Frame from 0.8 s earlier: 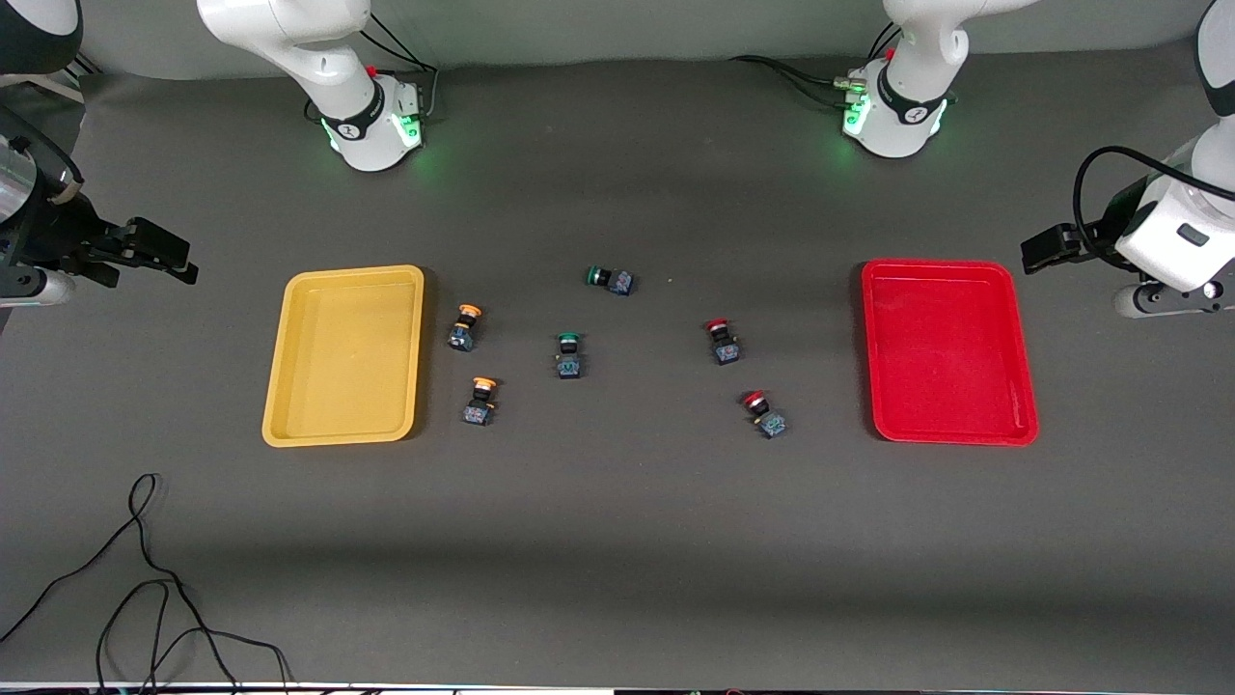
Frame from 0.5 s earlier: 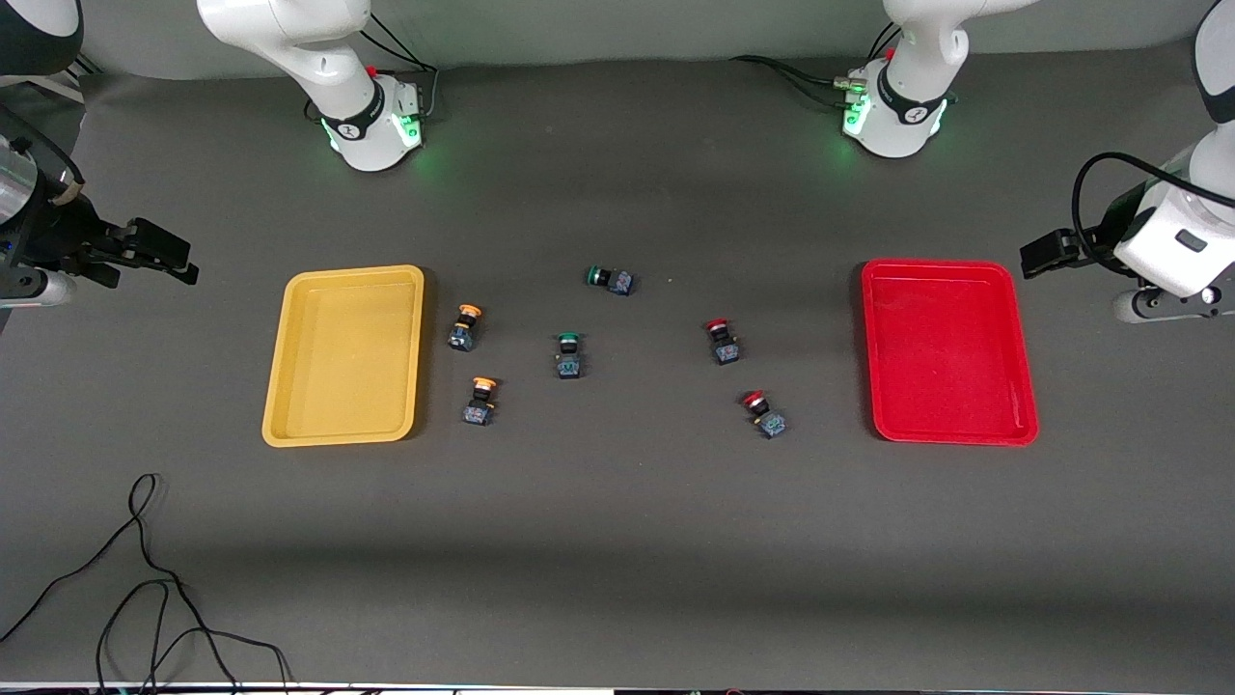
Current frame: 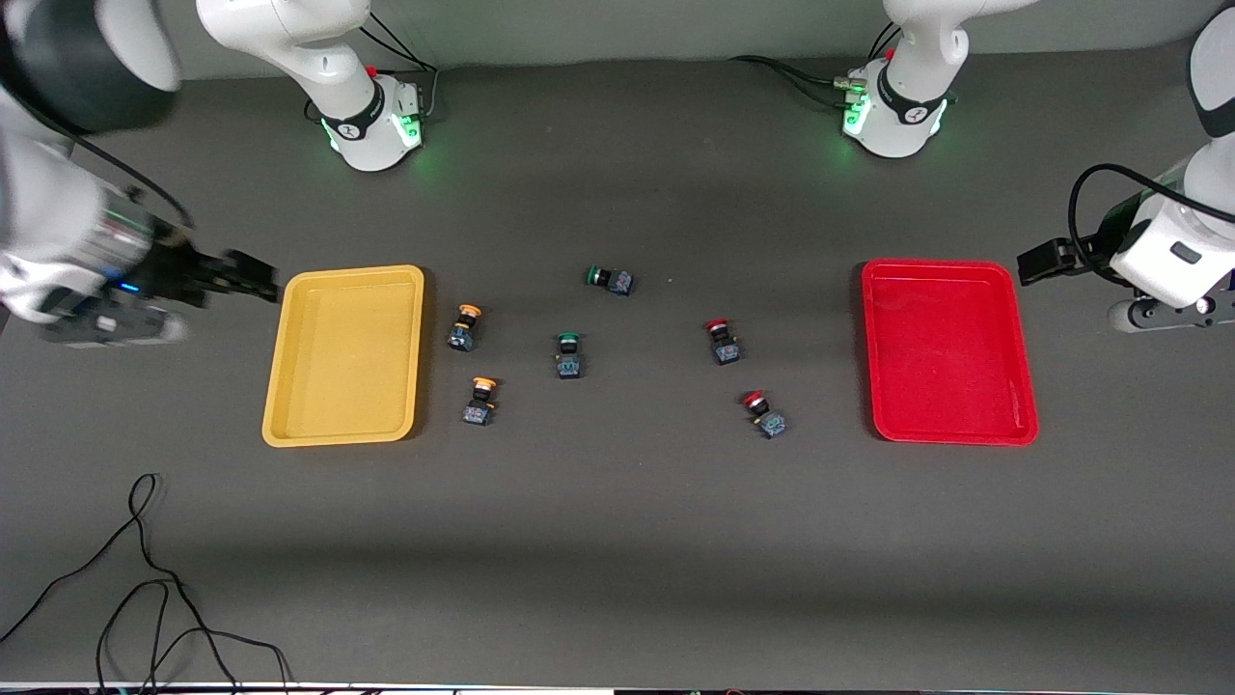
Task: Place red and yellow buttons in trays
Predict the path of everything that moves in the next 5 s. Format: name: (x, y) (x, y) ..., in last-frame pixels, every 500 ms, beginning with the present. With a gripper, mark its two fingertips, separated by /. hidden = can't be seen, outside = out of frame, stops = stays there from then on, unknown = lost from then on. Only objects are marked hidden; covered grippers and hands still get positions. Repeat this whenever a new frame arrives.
yellow-capped push button: (465, 326) (465, 326) (465, 326) (465, 326) (465, 326) (451, 328) (404, 333) (352, 330) stops
red-capped push button: (724, 342) (724, 342) (724, 342) (724, 342) (724, 342) (724, 342) (723, 342) (734, 341) (852, 338) (914, 334) (922, 332)
robot's left gripper: (1025, 278)/(1101, 269) (1016, 300)/(1089, 289) (960, 337)/(1028, 327) (895, 350)/(958, 342) (794, 359)/(849, 348) (717, 359)/(765, 344) (704, 352)/(745, 339) (718, 344)/(740, 335) (833, 337)/(859, 329) (917, 339)/(940, 335) (893, 339)/(943, 331)
robot's right gripper: (207, 301)/(274, 296) (377, 325)/(437, 327) (419, 327)/(471, 330) (439, 327)/(486, 333) (443, 327)/(485, 333) (454, 332)/(471, 334) (379, 338)/(396, 341) (345, 333)/(362, 336) (331, 349)/(377, 358) (449, 377)/(498, 388) (458, 402)/(505, 414)

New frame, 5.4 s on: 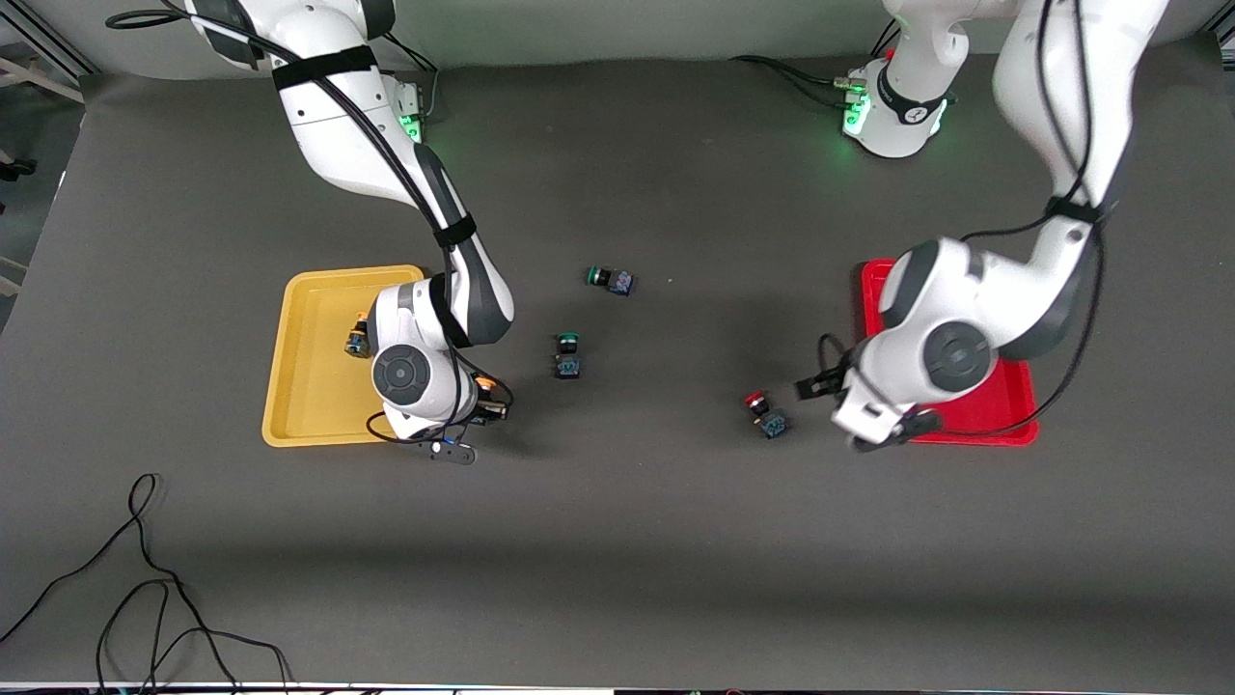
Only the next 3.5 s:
yellow-capped push button: (481, 400) (420, 405) (374, 394) stops
red-capped push button: (764, 413) (764, 413) (781, 404) (860, 382) (961, 359) stops
robot's left gripper: (807, 388)/(860, 372) (756, 444)/(801, 426) (752, 431)/(775, 421) (835, 397)/(858, 390) (975, 370)/(1000, 368) (961, 365)/(990, 365) (1011, 337)/(1083, 336) (1036, 305)/(1116, 303)
robot's right gripper: (468, 405)/(496, 412) (413, 413)/(436, 419) (349, 391)/(372, 396) (332, 390)/(380, 401) (234, 363)/(291, 364) (178, 324)/(240, 318) (152, 291)/(222, 280) (144, 290)/(216, 277)

